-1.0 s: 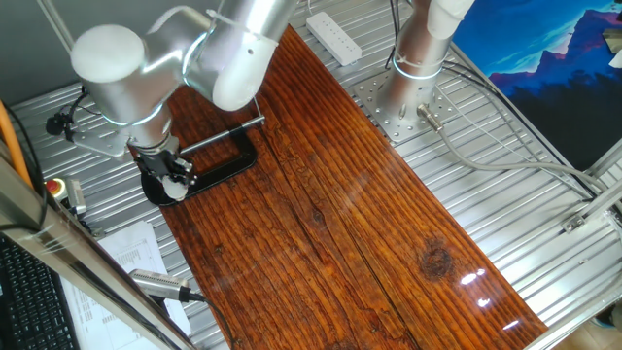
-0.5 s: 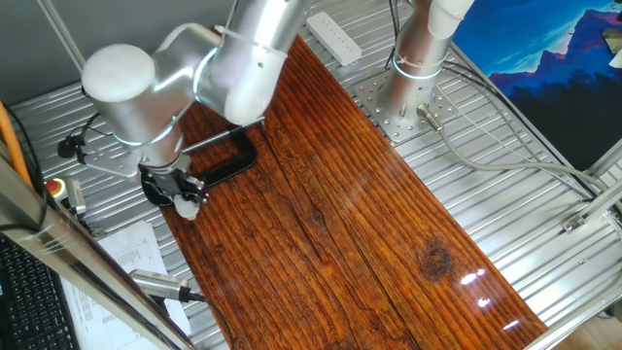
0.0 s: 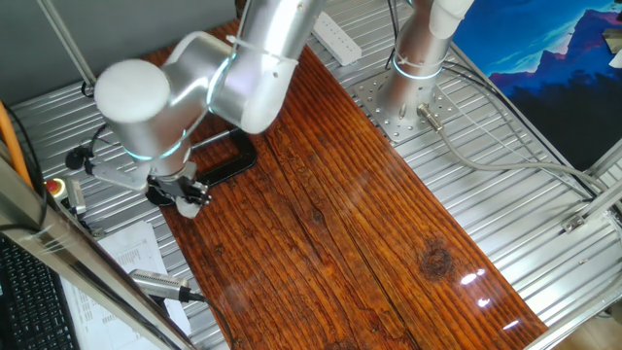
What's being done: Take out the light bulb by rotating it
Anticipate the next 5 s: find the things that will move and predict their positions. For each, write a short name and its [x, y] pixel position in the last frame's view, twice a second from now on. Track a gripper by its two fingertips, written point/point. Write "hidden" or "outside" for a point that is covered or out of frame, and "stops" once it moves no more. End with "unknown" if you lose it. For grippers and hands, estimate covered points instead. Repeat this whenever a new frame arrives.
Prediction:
gripper: [197, 202]/[179, 197] [197, 201]/[178, 197] [201, 197]/[182, 196] [206, 196]/[187, 198] [211, 197]/[192, 201] [214, 194]/[196, 199] stops

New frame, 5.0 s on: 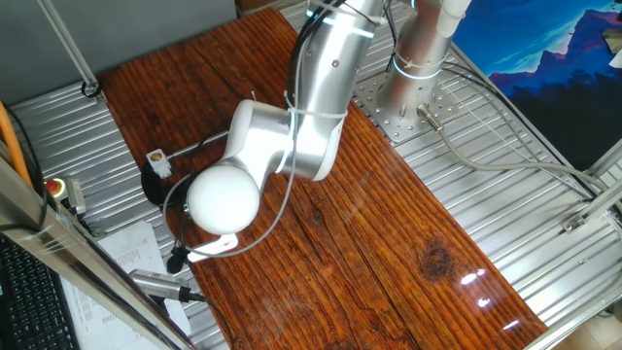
gripper: [217, 197]/[199, 203] [218, 196]/[198, 202] [220, 195]/[196, 202] [214, 192]/[193, 197] [203, 180]/[186, 182] [186, 173]/[185, 173] [177, 159]/[177, 159] [167, 143]/[167, 143] [161, 140]/[161, 140] [164, 138]/[164, 138] [176, 134]/[176, 134]

